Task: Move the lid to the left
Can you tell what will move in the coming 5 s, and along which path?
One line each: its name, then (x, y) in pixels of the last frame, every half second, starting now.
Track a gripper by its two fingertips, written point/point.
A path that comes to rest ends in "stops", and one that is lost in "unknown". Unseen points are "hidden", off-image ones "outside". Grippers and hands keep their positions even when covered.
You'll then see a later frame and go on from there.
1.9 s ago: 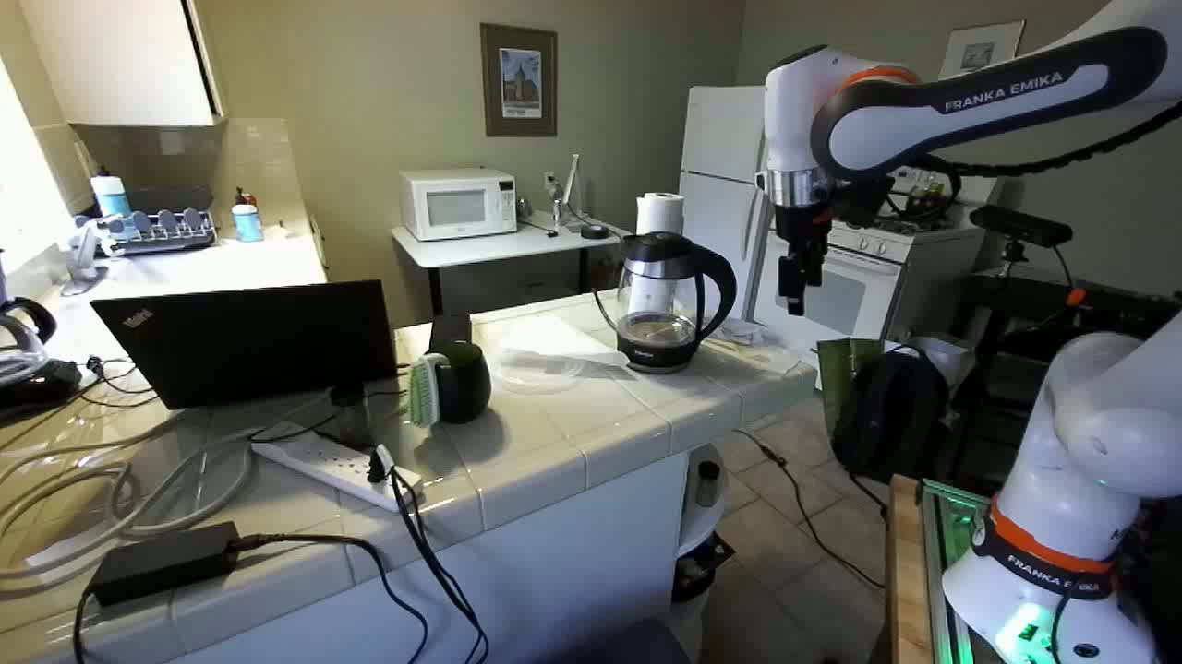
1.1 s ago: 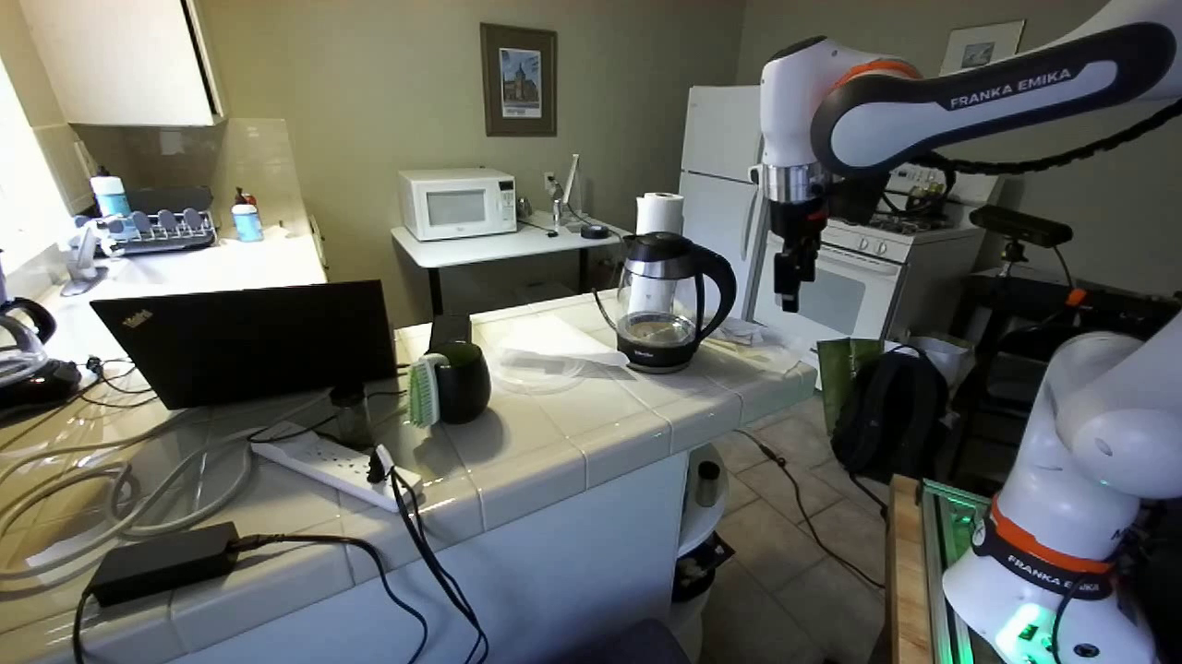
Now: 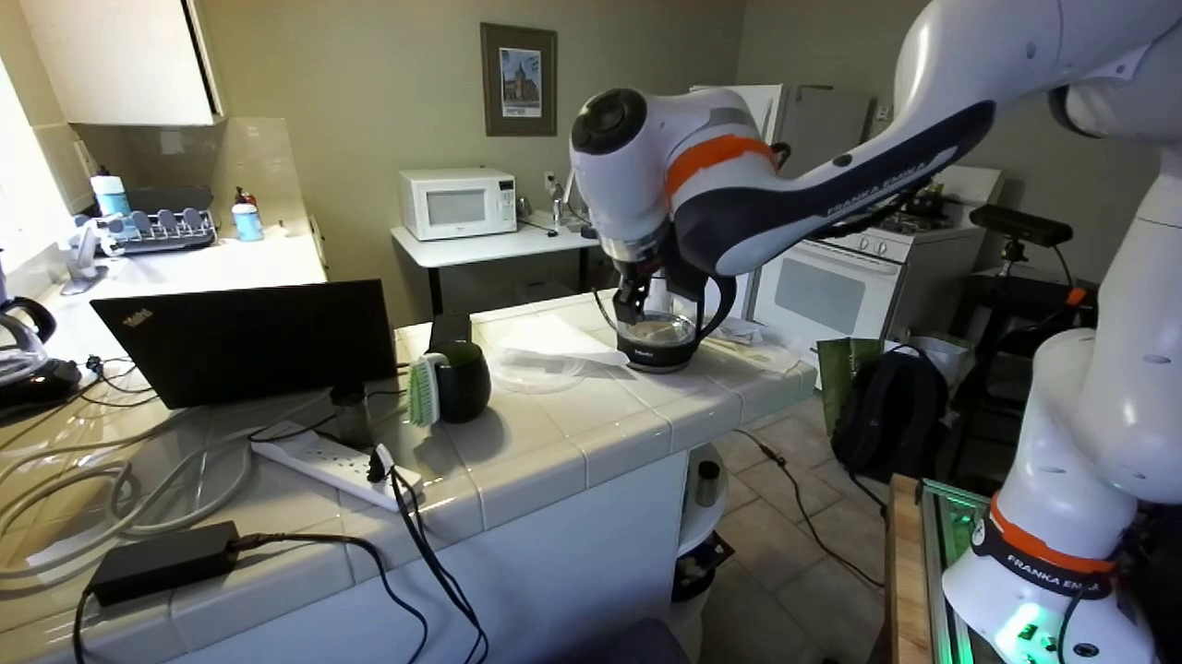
gripper: (660, 264)/(639, 313) (618, 285)/(603, 337) (619, 281)/(603, 332) (572, 305)/(562, 356) (549, 333)/(542, 383) (539, 350)/(537, 398) (538, 346)/(539, 391) (535, 365)/(536, 383) (533, 375)/(533, 379) (528, 369)/(528, 373) (534, 350)/(534, 354)

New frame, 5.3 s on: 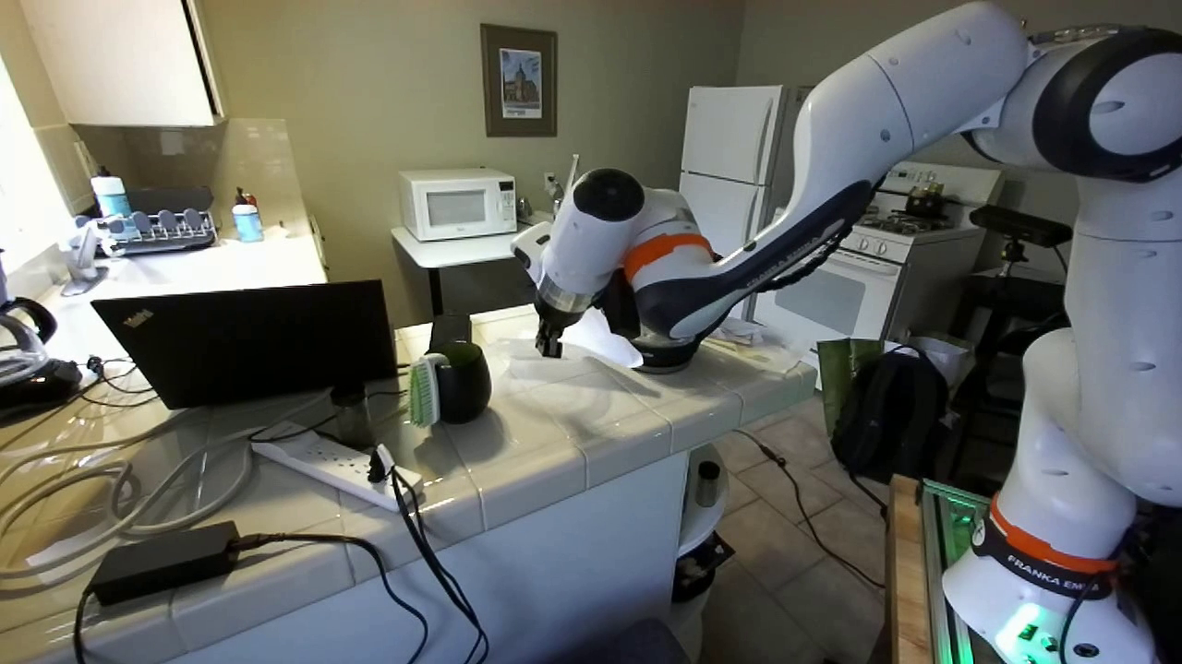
clear plastic lid: (532, 350) (536, 339) (543, 326) (577, 342) (555, 361) (503, 383) (456, 401) (415, 418) (366, 430) (273, 424) (212, 456)
gripper: (540, 340)/(540, 344) (551, 319)/(550, 324) (559, 301)/(558, 306) (586, 310)/(586, 315) (588, 306)/(589, 312) (537, 322)/(539, 329) (478, 372)/(483, 380) (447, 386)/(452, 394) (416, 361)/(421, 370) (307, 368)/(312, 376) (239, 410)/(244, 417)

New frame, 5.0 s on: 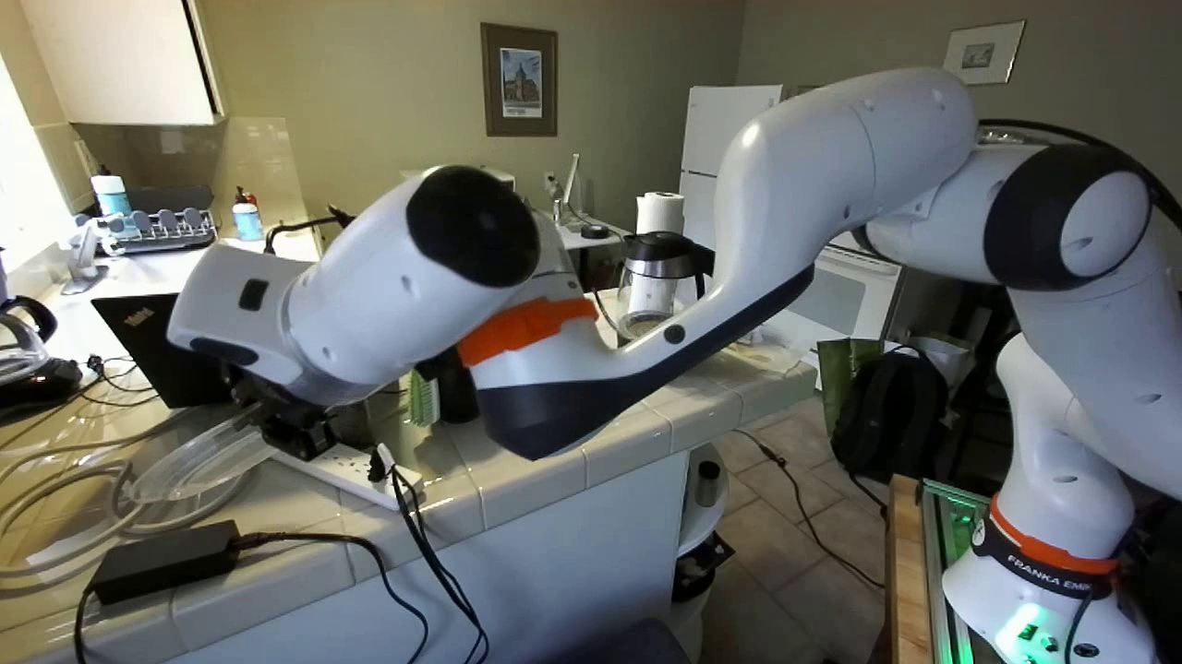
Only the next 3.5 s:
clear plastic lid: (212, 456) (161, 485) (168, 508) (172, 512) stops
gripper: (239, 410)/(244, 417) (186, 410)/(191, 417) (152, 449)/(160, 462) (104, 442)/(139, 507) (54, 430)/(92, 535) outside/(18, 565) (27, 511)/(111, 612) (224, 555)/(295, 630)

